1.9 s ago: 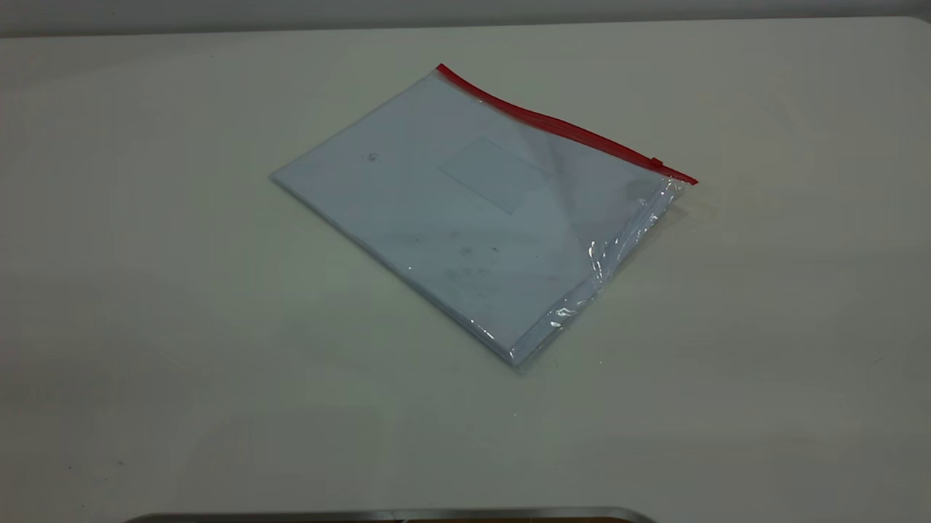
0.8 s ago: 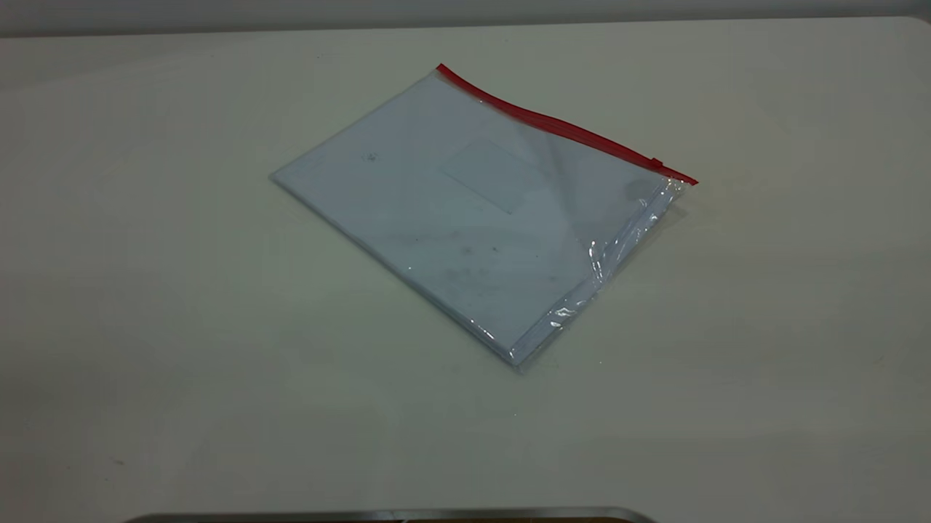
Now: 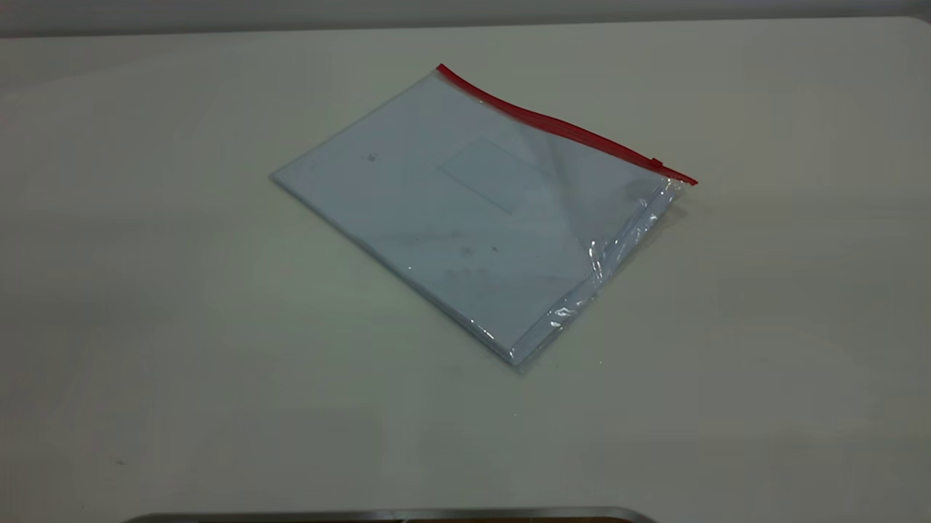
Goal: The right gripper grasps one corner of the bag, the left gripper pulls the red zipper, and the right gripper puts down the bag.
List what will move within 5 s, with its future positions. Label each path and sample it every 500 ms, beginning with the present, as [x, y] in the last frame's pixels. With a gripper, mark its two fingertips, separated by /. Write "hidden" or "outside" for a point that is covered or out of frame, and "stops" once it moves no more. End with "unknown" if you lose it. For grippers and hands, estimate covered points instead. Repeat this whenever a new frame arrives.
clear plastic bag with red zipper: [483, 206] [483, 206] [482, 206] [482, 205] [481, 204] [481, 203] [478, 203] [453, 220] [452, 315] [427, 241] [411, 246]
robot's left gripper: outside outside outside outside outside outside outside outside outside outside [358, 26]/[373, 18]
robot's right gripper: outside outside [733, 94]/[771, 111] [664, 178]/[694, 189] [656, 190]/[682, 203] [686, 183]/[708, 199] [628, 182]/[650, 197] [630, 188]/[634, 191] [631, 271]/[632, 271] [536, 121]/[538, 120] [517, 125]/[519, 124]

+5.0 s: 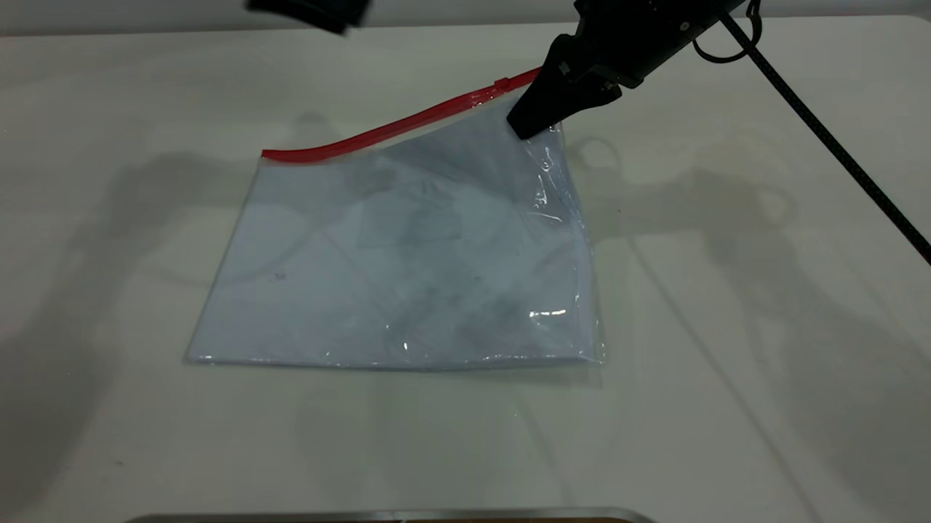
clear plastic bag with red zipper: [412, 245] [400, 252] [387, 258] [384, 259] [384, 259] [391, 252] [396, 245] [403, 237] [446, 198] [472, 179] [494, 166]
robot's left gripper: [346, 17]/[362, 8] [478, 72]/[493, 72] [488, 83]/[502, 84] [493, 90]/[506, 90] [495, 92]/[501, 93] [495, 90]/[499, 90] [493, 79]/[497, 79] [491, 75]/[493, 75] [444, 57]/[446, 57] [318, 101]/[319, 101] [264, 107]/[267, 106]
robot's right gripper: [518, 124]/[520, 124] [493, 131]/[495, 130] [490, 131]/[491, 131] [489, 131]/[491, 131] [489, 131]/[491, 130] [494, 125]/[495, 125] [506, 112]/[507, 111] [508, 106]/[510, 106] [543, 37]/[544, 36] [600, 6]/[601, 6] [607, 3]/[608, 4]

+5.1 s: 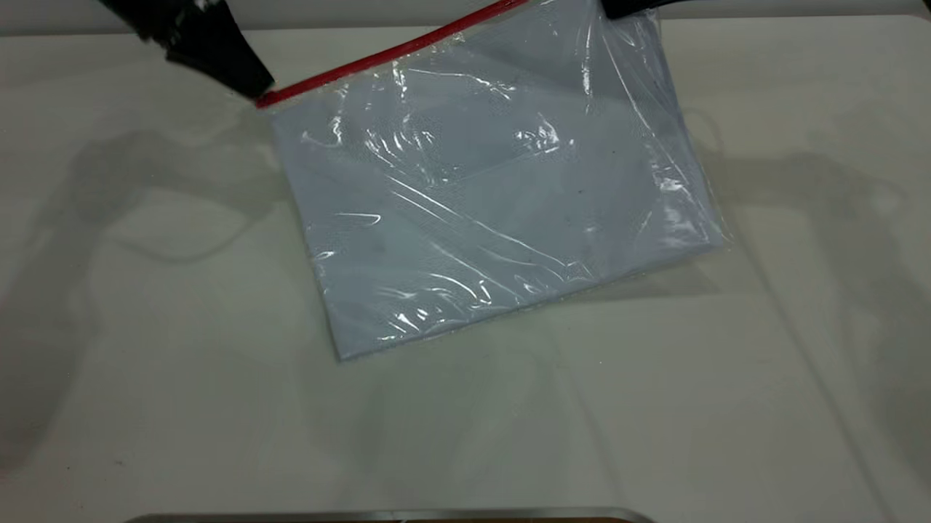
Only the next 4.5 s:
clear plastic bag with red zipper: [498, 164] [500, 216] [498, 224] stops
robot's left gripper: [260, 91]/[264, 90] outside outside outside outside outside outside outside outside outside
robot's right gripper: [609, 3]/[610, 3] [612, 103]/[617, 104] [721, 145]/[750, 142] [774, 68]/[815, 68] [832, 129]/[879, 119] outside outside outside outside outside

